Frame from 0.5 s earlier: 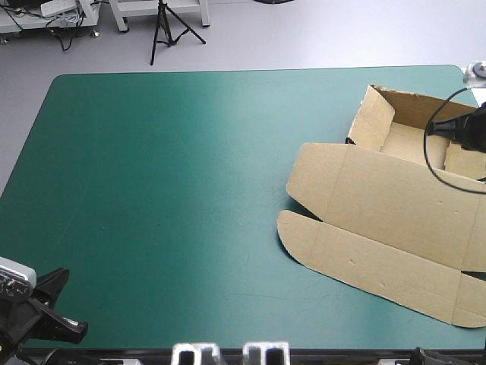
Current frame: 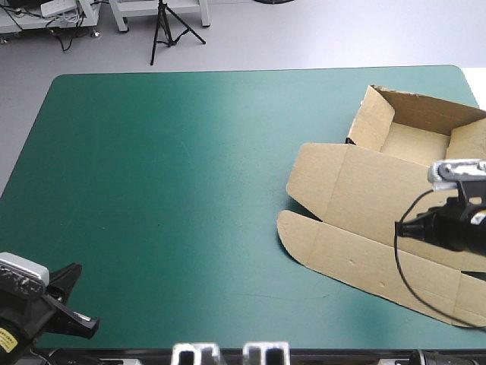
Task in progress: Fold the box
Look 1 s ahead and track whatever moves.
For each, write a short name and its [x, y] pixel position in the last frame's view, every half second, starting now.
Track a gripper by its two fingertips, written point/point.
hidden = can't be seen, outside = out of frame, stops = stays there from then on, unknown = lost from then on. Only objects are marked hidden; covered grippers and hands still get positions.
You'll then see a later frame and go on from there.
left gripper: [75, 263]/[80, 266] [99, 288]/[104, 291] [99, 290]/[105, 293]
right gripper: [449, 199]/[484, 199] [413, 266]/[467, 263] [408, 281]/[463, 278]

